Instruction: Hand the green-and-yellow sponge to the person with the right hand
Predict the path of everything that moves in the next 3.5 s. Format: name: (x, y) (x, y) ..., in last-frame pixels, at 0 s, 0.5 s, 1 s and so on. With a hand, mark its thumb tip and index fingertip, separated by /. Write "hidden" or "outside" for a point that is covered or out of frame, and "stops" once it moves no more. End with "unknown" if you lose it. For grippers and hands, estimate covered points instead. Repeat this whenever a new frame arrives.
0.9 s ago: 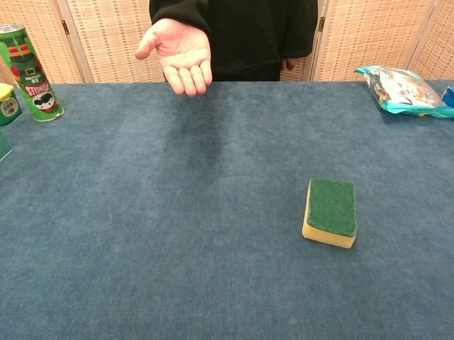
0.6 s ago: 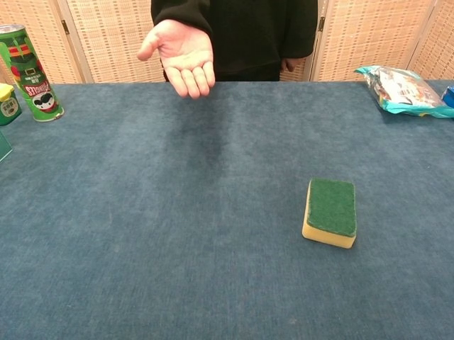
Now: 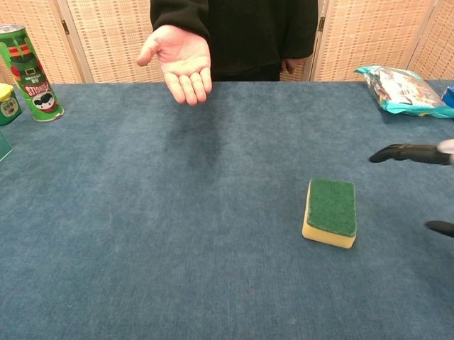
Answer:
green-and-yellow sponge: (330, 212) (330, 212) (333, 200) (349, 118) (261, 39) (213, 34) (195, 39) (191, 37)
right robot hand: (426, 225)/(370, 160) (362, 239)/(316, 182) (353, 211)/(322, 187) (360, 101)/(339, 84) (268, 18)/(252, 12) (223, 30)/(222, 0) (295, 63)/(302, 0) outside
human hand on the left: (140, 63)/(180, 102) (141, 65)/(182, 104) (142, 66)/(182, 104) (151, 66)/(191, 105) (167, 71)/(211, 107) (174, 74)/(204, 96) (171, 74)/(199, 88) (165, 71)/(197, 85)

